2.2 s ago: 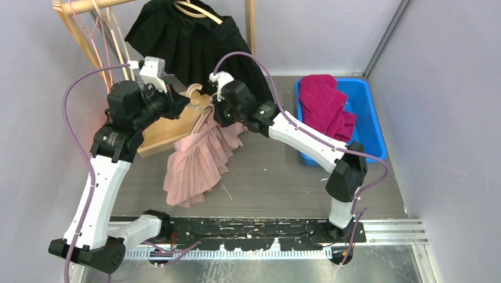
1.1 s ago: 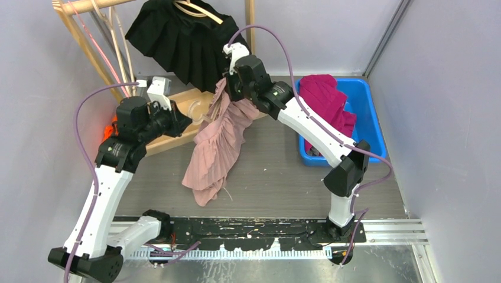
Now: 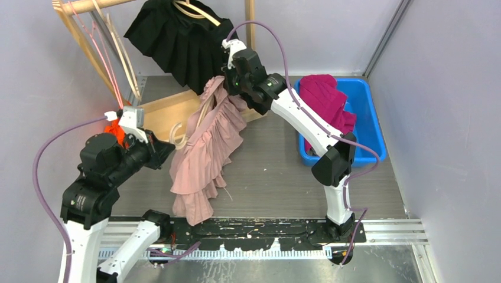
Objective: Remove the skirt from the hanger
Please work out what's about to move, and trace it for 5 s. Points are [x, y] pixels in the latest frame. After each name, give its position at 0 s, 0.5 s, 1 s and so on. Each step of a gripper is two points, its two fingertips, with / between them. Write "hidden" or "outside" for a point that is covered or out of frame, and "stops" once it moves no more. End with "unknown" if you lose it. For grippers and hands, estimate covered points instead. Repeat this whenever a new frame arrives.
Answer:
pink ruffled skirt: [207, 149] [213, 142] [206, 149] [206, 145] [207, 147] [207, 150] [205, 151] [202, 159] [214, 156] [248, 130] [290, 121]
beige hanger: [195, 139] [198, 132] [192, 139] [190, 137] [192, 137] [194, 139] [190, 137] [189, 129] [186, 121] [172, 119] [183, 130]
robot's left gripper: [174, 144]/[174, 144] [181, 140]/[182, 141] [167, 152]/[168, 152] [169, 152]/[170, 152] [175, 152]/[176, 152] [180, 142]/[181, 142] [169, 151]/[170, 152] [168, 145]/[168, 145] [168, 100]/[168, 100] [147, 77]/[148, 77] [154, 71]/[155, 71]
robot's right gripper: [225, 85]/[225, 85] [222, 78]/[222, 77] [218, 88]/[218, 88] [214, 80]/[214, 80] [210, 86]/[211, 86] [210, 95]/[211, 94] [210, 84]/[210, 84] [210, 96]/[211, 96] [207, 124]/[207, 124] [244, 96]/[244, 95] [380, 5]/[381, 5]

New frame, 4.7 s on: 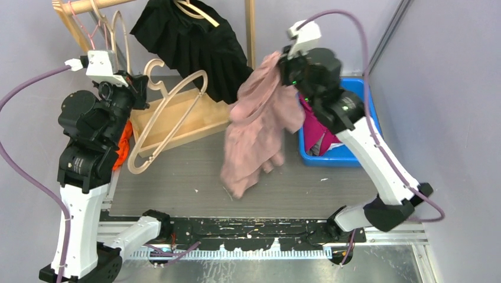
pink ruffled skirt: [259, 121] [307, 121] [351, 121] [345, 110] [334, 115] stops
beige hanger: [168, 119] [192, 136] [213, 151] stops
robot's left gripper: [147, 75]/[147, 75] [154, 67]/[155, 67] [168, 76]/[168, 76] [183, 98]/[183, 98] [188, 104]/[188, 104] [194, 108]/[201, 110] [189, 110]/[203, 113] [198, 123]/[213, 126] [202, 133]/[215, 137] [202, 139]/[215, 145] [205, 142]/[217, 149]
robot's right gripper: [278, 60]/[279, 60] outside [334, 83]/[334, 83] [320, 54]/[321, 54] [309, 92]/[310, 93] [322, 84]/[333, 92] [323, 77]/[335, 84] [332, 76]/[345, 85] [327, 79]/[340, 88] stops

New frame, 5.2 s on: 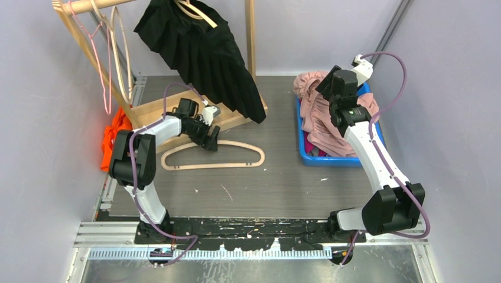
beige hanger: [213, 151] [214, 150] [216, 149] [197, 137] [171, 105] [161, 82] [136, 62] [118, 57] [113, 53] [111, 49] [112, 49]
robot's left gripper: [205, 142]/[217, 149] [207, 144]/[211, 146] [211, 142]/[212, 143] [172, 151]/[175, 153] [161, 102]/[164, 103] [153, 81]/[157, 82] [124, 77]/[127, 78] [134, 49]/[137, 50] [125, 28]/[128, 29] [129, 28]/[132, 28] [128, 24]/[131, 24]
robot's right gripper: [324, 82]/[337, 90] [323, 82]/[336, 91] [324, 82]/[338, 91] [320, 80]/[333, 89] [317, 73]/[330, 82] [318, 74]/[331, 82] [314, 74]/[327, 83] [317, 66]/[330, 74] [316, 64]/[329, 72] [314, 65]/[327, 73] [312, 65]/[324, 72]

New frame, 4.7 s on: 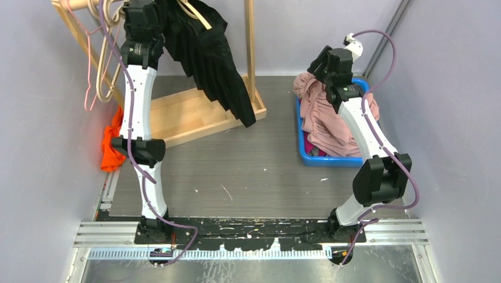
beige hanger: [110, 48] [113, 49] [114, 47] [115, 46] [114, 45] [114, 45] [114, 45] [120, 44] [128, 43] [129, 41] [131, 39]
robot's left gripper: [126, 26]/[129, 26] [129, 21]/[132, 21] [131, 13]/[134, 13] [131, 13]/[139, 12] [126, 6]/[148, 6] [115, 14]/[145, 15] [136, 49]/[170, 51] [156, 48]/[187, 45] [194, 38]/[223, 35] [185, 27]/[215, 21] [185, 14]/[214, 6]
robot's right gripper: [313, 64]/[326, 71] [312, 64]/[324, 71] [311, 63]/[323, 70] [310, 65]/[322, 72] [309, 66]/[321, 73] [307, 67]/[319, 74] [304, 70]/[316, 76] [303, 70]/[316, 76] [315, 64]/[329, 71] stops

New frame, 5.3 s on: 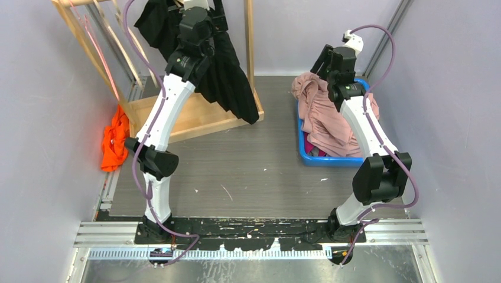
beige hanger: [130, 40] [132, 38] [129, 40] [131, 39] [128, 41] [123, 47] [123, 49] [125, 46] [128, 48] [132, 50] [132, 52]
black pleated skirt: [204, 55] [188, 47] [173, 51] [178, 53] [169, 53] [182, 69] [191, 70] [194, 69] [198, 95] [203, 121] [205, 136]
beige hanger: [184, 6] [169, 6] [154, 9] [160, 10] [158, 12] [168, 17] [177, 18] [182, 20] [195, 49] [208, 79] [216, 96]
robot's left gripper: [187, 17]/[216, 10] [172, 27]/[199, 21] [146, 22]/[174, 15] [154, 16]/[162, 14] [160, 16]/[163, 15] [169, 23]/[172, 24] [178, 15]/[181, 16] [181, 23]/[184, 24] [185, 53]/[188, 54] [203, 80]/[206, 81] [220, 96]/[222, 97]
robot's right gripper: [317, 63]/[332, 69] [319, 62]/[334, 69] [319, 64]/[333, 70] [319, 65]/[333, 71] [320, 65]/[334, 71] [317, 66]/[331, 72] [316, 66]/[330, 73] [317, 66]/[330, 73] [299, 71]/[311, 76] [241, 79]/[258, 72] [230, 90]/[247, 80]

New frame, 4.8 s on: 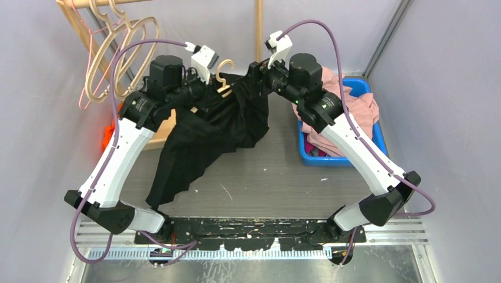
black pleated skirt: [206, 135] [204, 137] [201, 138] [199, 143] [190, 151] [182, 155] [180, 154] [186, 149] [193, 143] [192, 143] [206, 136]
beige hanger: [216, 96] [215, 96] [213, 95] [212, 107] [196, 119] [187, 122] [187, 119] [195, 111] [202, 103] [200, 102] [209, 105]
robot's left gripper: [218, 95]/[220, 96] [216, 92]/[218, 94] [216, 93]/[218, 94] [211, 108]/[213, 110] [198, 127]/[200, 128] [182, 131]/[184, 133] [185, 126]/[187, 127] [202, 111]/[204, 112] [196, 111]/[199, 113] [194, 112]/[196, 113] [212, 102]/[214, 103]
robot's right gripper: [237, 81]/[254, 72] [232, 101]/[248, 91] [232, 102]/[243, 95] [240, 93]/[243, 92] [241, 87]/[244, 86] [235, 93]/[238, 92] [234, 97]/[244, 91] [227, 103]/[238, 96] [229, 101]/[237, 97] [228, 98]/[228, 98] [226, 91]/[227, 91]

